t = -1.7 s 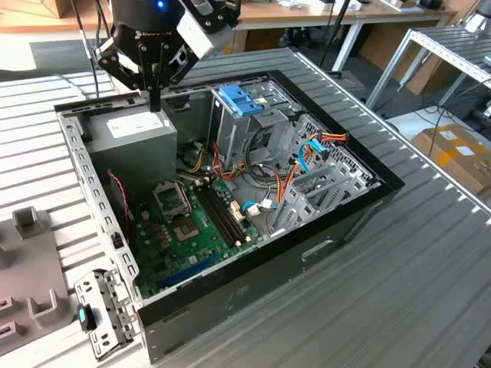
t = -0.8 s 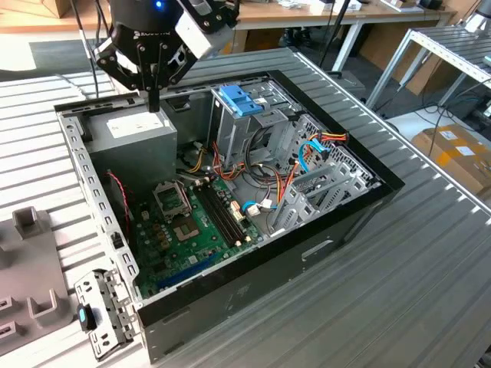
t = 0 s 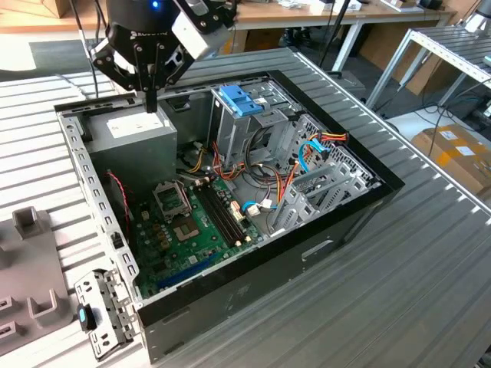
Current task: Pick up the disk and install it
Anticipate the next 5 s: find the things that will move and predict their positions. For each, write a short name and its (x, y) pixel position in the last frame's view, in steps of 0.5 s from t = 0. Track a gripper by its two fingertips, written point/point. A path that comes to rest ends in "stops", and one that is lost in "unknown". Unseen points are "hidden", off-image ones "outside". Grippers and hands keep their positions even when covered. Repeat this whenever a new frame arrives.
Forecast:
gripper: (151, 110)/(150, 110) (149, 110)/(148, 110) (145, 111)/(145, 111) (143, 111)/(142, 112) (140, 112)/(139, 112) (135, 113)/(135, 113) (132, 114)/(132, 114) (128, 115)/(128, 115) (123, 116)/(122, 116) (116, 117)/(116, 117) (109, 119)/(109, 119)

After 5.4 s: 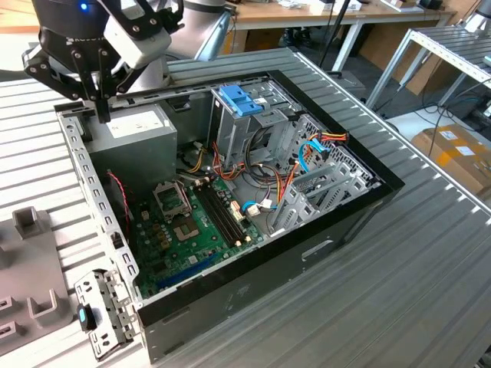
gripper: (104, 120)/(103, 120) (98, 121)/(98, 121) (92, 122)/(91, 123) (86, 124)/(86, 124) (77, 126)/(76, 126) (67, 128)/(66, 128) (57, 130)/(57, 130) (43, 133)/(43, 133) (34, 135)/(34, 135) (25, 137)/(25, 137) (14, 139)/(14, 139)

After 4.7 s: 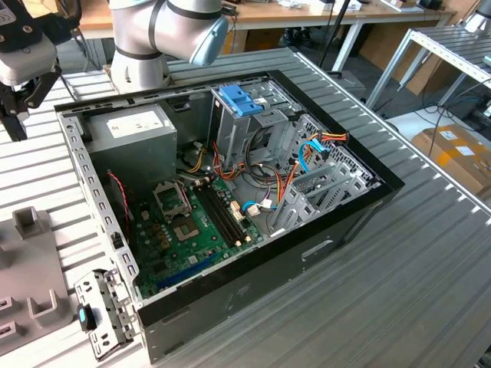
gripper: (22, 138)/(21, 138) (11, 140)/(10, 140) outside outside outside outside outside outside outside outside outside

